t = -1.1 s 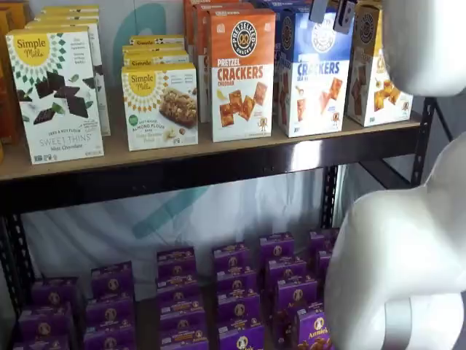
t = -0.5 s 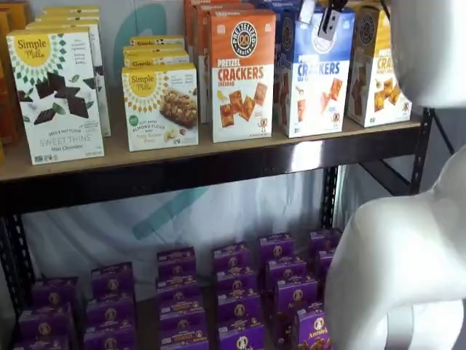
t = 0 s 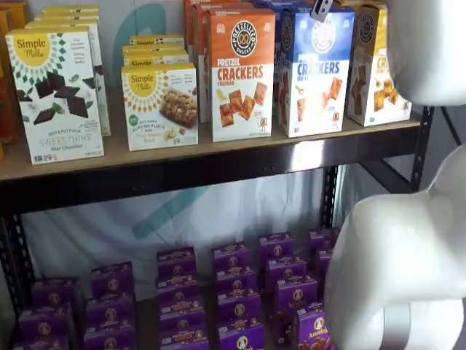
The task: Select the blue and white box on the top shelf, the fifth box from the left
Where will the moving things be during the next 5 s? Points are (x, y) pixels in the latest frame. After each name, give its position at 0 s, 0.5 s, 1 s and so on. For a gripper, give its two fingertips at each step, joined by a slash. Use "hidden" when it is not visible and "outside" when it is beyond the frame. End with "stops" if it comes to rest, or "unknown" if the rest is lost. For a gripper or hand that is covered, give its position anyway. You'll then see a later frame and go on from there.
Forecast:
robot gripper: (301, 1)/(317, 20) (303, 4)/(318, 23) (304, 9)/(320, 28) (305, 15)/(320, 32) (307, 19)/(323, 36) (309, 18)/(324, 34) (310, 17)/(326, 31) (310, 21)/(326, 36) (308, 23)/(323, 39) (309, 26)/(323, 40) (310, 27)/(323, 40)

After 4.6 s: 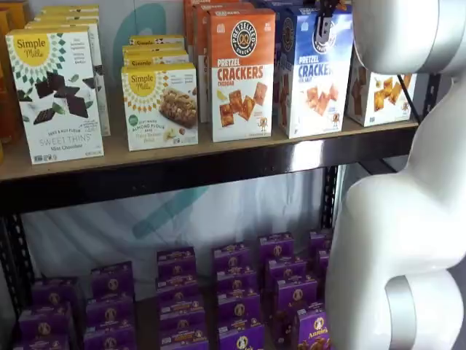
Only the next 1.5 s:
blue and white pretzel crackers box: (316, 72) (318, 72) (322, 72) (329, 76)
robot gripper: (309, 27)/(323, 40) (311, 26)/(324, 40) (315, 26)/(329, 40) (323, 31)/(337, 45)

